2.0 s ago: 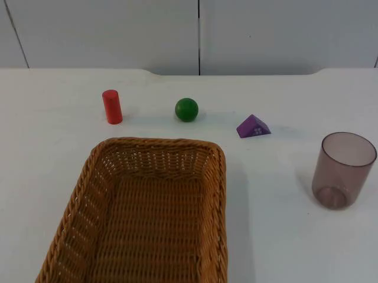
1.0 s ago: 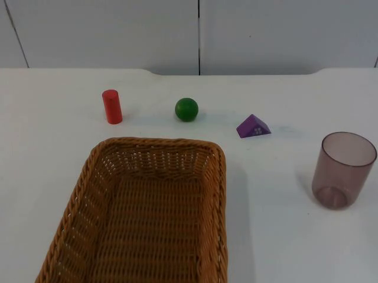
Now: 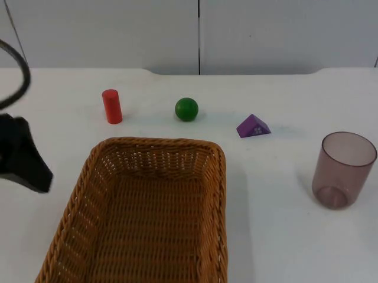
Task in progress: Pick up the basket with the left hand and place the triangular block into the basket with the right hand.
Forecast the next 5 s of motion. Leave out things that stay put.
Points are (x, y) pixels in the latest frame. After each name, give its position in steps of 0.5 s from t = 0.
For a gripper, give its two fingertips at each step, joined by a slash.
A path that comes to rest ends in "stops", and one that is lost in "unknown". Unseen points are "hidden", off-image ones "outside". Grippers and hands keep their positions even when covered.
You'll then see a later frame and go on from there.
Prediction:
brown wicker basket: (145, 223) (145, 223) (144, 223) (109, 209) (66, 176) (68, 174) (68, 176) stops
purple triangular block: (253, 127) (253, 127) (253, 127) (253, 127) (253, 127) (253, 127) (253, 127) (253, 127) (263, 103) (278, 62) (258, 45)
robot's left gripper: outside/(38, 184) (41, 229)/(99, 228) (73, 243)/(97, 243) (51, 213)/(59, 212) outside/(5, 187) outside/(7, 186) (0, 196)/(8, 193) (0, 195)/(8, 192) outside/(7, 190) stops
robot's right gripper: outside outside outside outside outside (337, 25)/(373, 4) (262, 98)/(278, 74) (254, 133)/(264, 109) (251, 133)/(254, 122) (267, 67)/(273, 56) (277, 37)/(287, 29)

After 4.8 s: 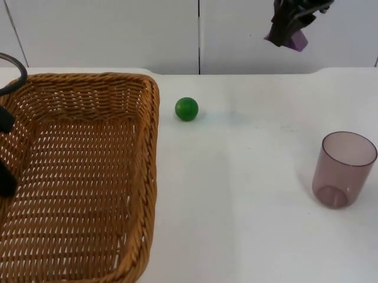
brown wicker basket: (68, 177) (67, 176) (67, 176) (67, 176) (67, 176) (69, 175) (74, 173) (168, 191) (177, 207) (183, 217) (183, 217)
purple triangular block: (288, 37) (212, 56) (142, 87) (106, 132) (108, 156) (110, 154) (115, 152) (202, 176) (207, 197) (210, 210) (210, 210)
robot's left gripper: outside/(7, 190) outside/(7, 188) outside/(7, 188) outside/(7, 188) outside/(7, 188) (0, 190)/(8, 187) (7, 189)/(15, 186) (107, 203)/(114, 201) (126, 234)/(135, 231) (89, 210)/(143, 198) (18, 81)/(79, 70)
robot's right gripper: (278, 41)/(286, 31) (233, 43)/(243, 34) (111, 89)/(121, 74) (93, 151)/(103, 136) (89, 61)/(123, 34) outside outside outside outside outside outside

